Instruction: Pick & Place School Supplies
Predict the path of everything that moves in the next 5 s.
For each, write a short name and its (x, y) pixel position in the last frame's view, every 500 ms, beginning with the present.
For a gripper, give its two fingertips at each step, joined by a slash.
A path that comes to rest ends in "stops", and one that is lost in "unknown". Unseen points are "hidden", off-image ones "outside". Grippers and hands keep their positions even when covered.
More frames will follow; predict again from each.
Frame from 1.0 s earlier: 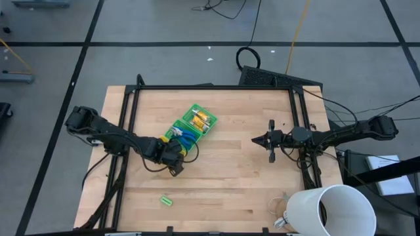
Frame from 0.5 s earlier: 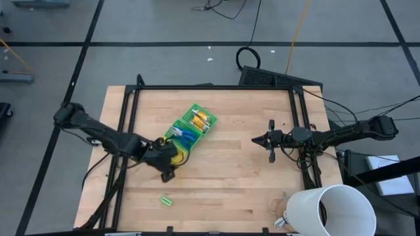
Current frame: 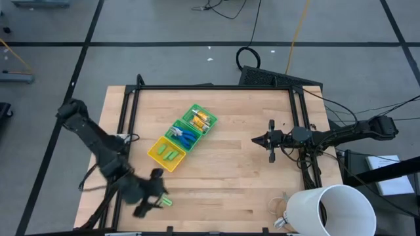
small green eraser: (166, 201) (166, 201) (166, 201) hidden hidden hidden (176, 171) hidden hidden hidden (163, 154)
robot's left gripper: (171, 194)/(166, 207) (166, 194)/(162, 207) (168, 195)/(165, 207) (169, 194)/(165, 206) (168, 195)/(166, 202) (173, 191)/(173, 195) (175, 165)/(176, 169) (167, 149)/(169, 151) (165, 151)/(167, 153) (163, 150)/(170, 158) (176, 147)/(179, 159)

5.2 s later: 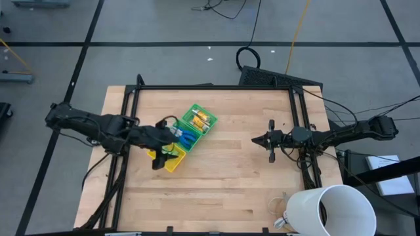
robot's left gripper: (179, 143)/(179, 157) (182, 141)/(181, 156) (185, 139)/(183, 155) (193, 143)/(189, 159) (177, 116)/(177, 130) (174, 113)/(174, 126) (158, 113)/(160, 126) (161, 120)/(161, 133) (164, 124)/(163, 138) (164, 128)/(163, 142) (164, 129)/(163, 143)

